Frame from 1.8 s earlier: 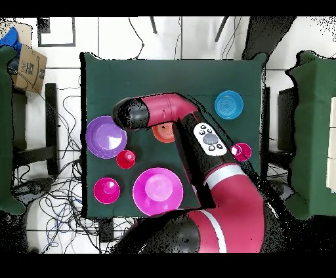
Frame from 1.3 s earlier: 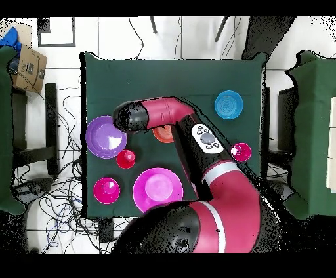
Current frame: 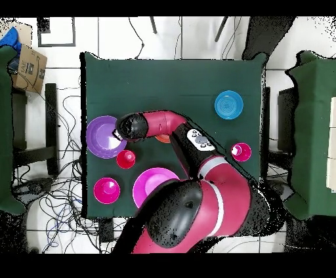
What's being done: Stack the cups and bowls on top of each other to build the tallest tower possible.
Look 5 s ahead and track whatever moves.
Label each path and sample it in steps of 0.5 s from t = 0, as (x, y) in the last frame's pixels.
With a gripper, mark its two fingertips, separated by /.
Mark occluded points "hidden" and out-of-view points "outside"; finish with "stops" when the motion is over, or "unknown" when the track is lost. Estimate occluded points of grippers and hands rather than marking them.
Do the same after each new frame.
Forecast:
purple bowl: (107, 137) (107, 136) (107, 136) (118, 144) (124, 143) (125, 144) (122, 150) (121, 151) (129, 143) (139, 139) (147, 142)
red plastic cup: (126, 159) (126, 159) (126, 159) (142, 166) (145, 164) stops
gripper: (121, 130)/(124, 127) (121, 128)/(122, 127) (122, 129)/(122, 128) (128, 130)/(128, 130) (136, 129)/(136, 129) (137, 130)/(137, 130) (134, 136)/(134, 136) (134, 137)/(134, 137) (141, 128)/(141, 128) (151, 125)/(151, 125) (159, 128)/(159, 128)

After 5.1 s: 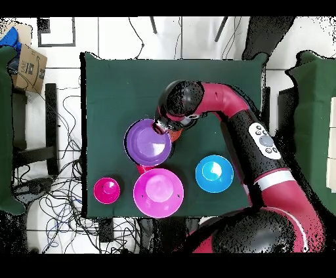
purple bowl: (149, 143) (147, 141) (148, 137) (152, 134) (154, 134) (150, 132) (148, 131) (154, 131) (164, 130) (167, 130) (166, 132)
gripper: (160, 129)/(160, 129) (157, 129)/(157, 129) (155, 121)/(155, 121) (159, 119)/(159, 119) (160, 121)/(160, 121) (159, 121)/(159, 121) (158, 120)/(158, 120) (162, 118)/(162, 118) (171, 114)/(171, 114) (174, 115)/(174, 115) (172, 118)/(172, 118)

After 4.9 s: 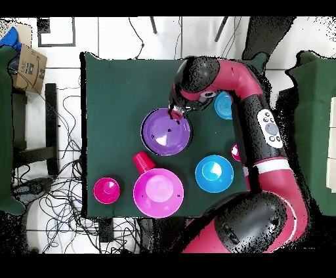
purple bowl: (166, 132) (164, 134) (163, 136) (163, 135) (164, 130) (164, 124) (162, 122) (162, 123) (166, 127) (173, 138) (171, 140)
gripper: (173, 117)/(173, 117) (170, 120)/(170, 120) (169, 121)/(169, 121) (169, 121)/(169, 121) (170, 116)/(170, 116) (171, 110)/(171, 110) (171, 109)/(171, 109) (171, 110)/(171, 110) (175, 116)/(175, 116) (179, 124)/(179, 124) (176, 126)/(176, 126)

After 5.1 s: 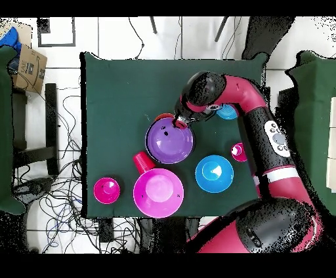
purple bowl: (170, 141) (166, 138) (161, 135) (158, 129) (156, 123) (157, 123) (160, 124) (161, 125) (161, 126) (162, 129) (164, 131)
gripper: (175, 126)/(175, 126) (172, 124)/(172, 124) (168, 120)/(168, 120) (165, 115)/(165, 115) (164, 109)/(164, 109) (166, 109)/(166, 109) (168, 110)/(168, 110) (169, 110)/(169, 110) (168, 111)/(168, 111) (170, 116)/(170, 116) (172, 117)/(172, 117)

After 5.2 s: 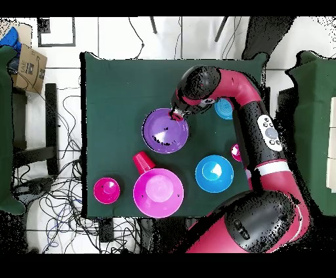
gripper: (173, 117)/(173, 117) (171, 123)/(175, 115) (172, 124)/(176, 116) (175, 128)/(178, 119) (184, 126)/(188, 117) (185, 123)/(189, 113) (184, 123)/(189, 113) (189, 114)/(194, 104) (206, 119)/(211, 109) (216, 126)/(222, 117) (223, 130)/(229, 121)

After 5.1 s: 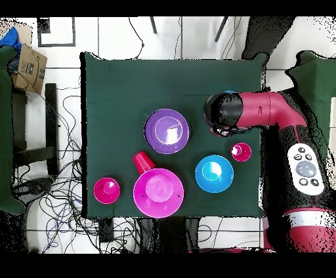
gripper: (225, 131)/(231, 122) (232, 128)/(240, 121) (234, 127)/(243, 121) (230, 130)/(239, 125) (225, 130)/(235, 126) (221, 130)/(230, 126) (220, 131)/(229, 127) (222, 131)/(232, 127) (223, 136)/(233, 132) (217, 144)/(227, 141) (212, 151)/(222, 149)

